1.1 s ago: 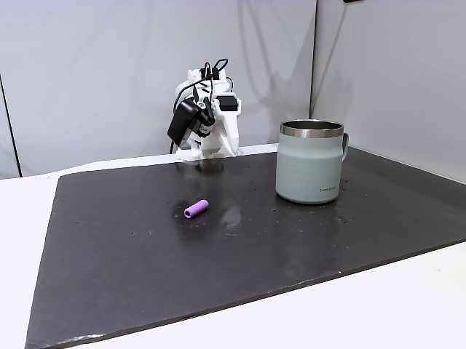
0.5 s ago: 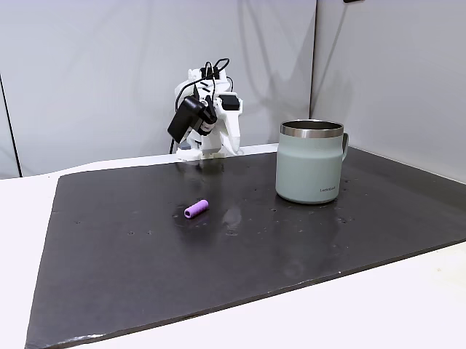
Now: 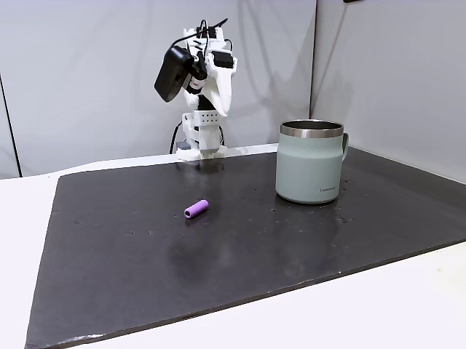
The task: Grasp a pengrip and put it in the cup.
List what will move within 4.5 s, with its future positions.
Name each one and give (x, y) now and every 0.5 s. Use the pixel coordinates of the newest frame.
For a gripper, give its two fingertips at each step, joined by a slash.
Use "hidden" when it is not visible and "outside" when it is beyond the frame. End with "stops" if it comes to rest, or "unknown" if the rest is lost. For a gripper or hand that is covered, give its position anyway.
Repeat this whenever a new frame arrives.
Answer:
purple pen grip: (197, 209) (197, 209) (197, 209) (199, 210) (201, 211) (201, 211) (202, 210) (229, 153) (265, 128) (302, 102)
white robot gripper: (224, 116)/(226, 113) (210, 118)/(220, 109) (193, 148)/(214, 145) (186, 178)/(209, 178) (179, 209)/(203, 212) (188, 217)/(209, 220) (191, 218)/(197, 217) (219, 160)/(225, 156) (255, 134)/(262, 130) (291, 108)/(300, 104)

